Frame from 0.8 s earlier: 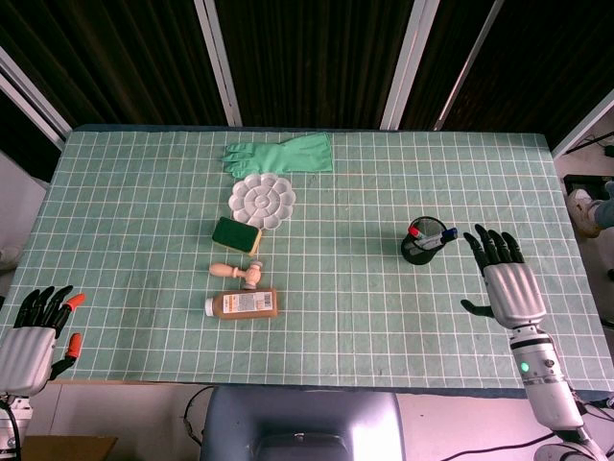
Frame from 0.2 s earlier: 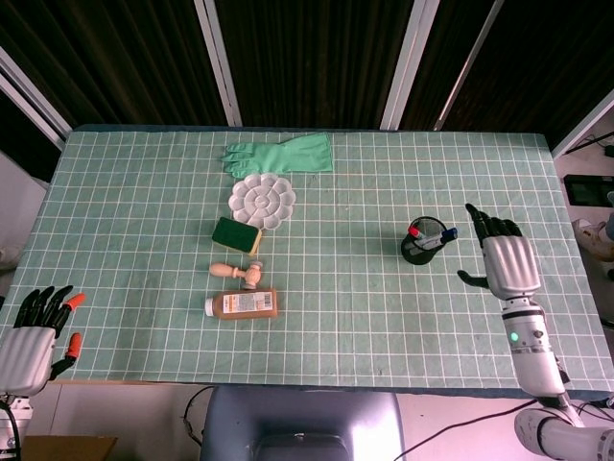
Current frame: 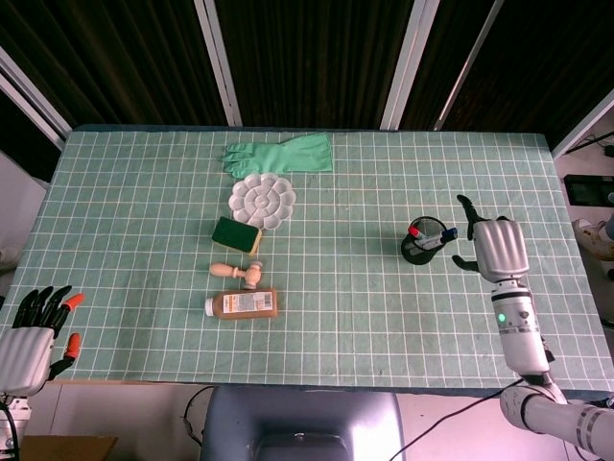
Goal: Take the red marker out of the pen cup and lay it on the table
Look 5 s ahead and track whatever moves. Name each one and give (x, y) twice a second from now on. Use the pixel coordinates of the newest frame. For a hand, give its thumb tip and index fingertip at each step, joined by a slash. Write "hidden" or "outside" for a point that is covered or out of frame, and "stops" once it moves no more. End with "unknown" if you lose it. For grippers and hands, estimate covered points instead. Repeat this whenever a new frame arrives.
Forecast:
red-capped marker: (419, 242) (419, 242) (419, 242) (419, 240) (419, 238) (414, 237) (397, 246) (390, 277) (390, 275) (385, 282) (380, 288)
right robot hand: (453, 256)/(459, 196) (420, 245)/(424, 214) (417, 235)/(414, 218) (416, 234)/(413, 221) (415, 233)/(413, 222) (406, 231)/(406, 221) (384, 242)/(383, 231) (371, 277)/(367, 265) (375, 279)/(368, 265) (393, 283)/(385, 253) (422, 293)/(416, 246)

